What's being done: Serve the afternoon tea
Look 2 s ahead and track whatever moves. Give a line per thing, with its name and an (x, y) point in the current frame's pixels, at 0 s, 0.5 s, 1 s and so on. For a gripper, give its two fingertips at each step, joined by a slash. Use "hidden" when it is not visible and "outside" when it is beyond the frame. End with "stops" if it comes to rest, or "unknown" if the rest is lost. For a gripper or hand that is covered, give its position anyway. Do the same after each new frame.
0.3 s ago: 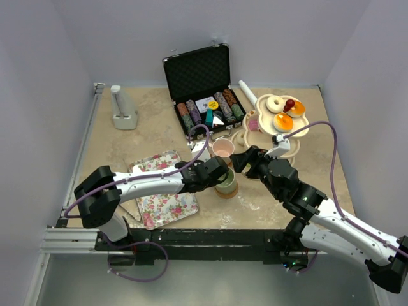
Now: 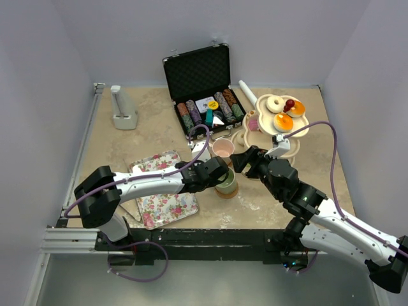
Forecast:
robot's left gripper: (213, 178)/(214, 177) (215, 176)/(218, 175) (213, 172)/(225, 170) (190, 152)/(211, 151) (141, 123)/(166, 121)
robot's right gripper: (231, 155)/(247, 158) (231, 155)/(247, 158) (234, 154)/(250, 156) (244, 137)/(265, 138) (277, 115)/(300, 121)

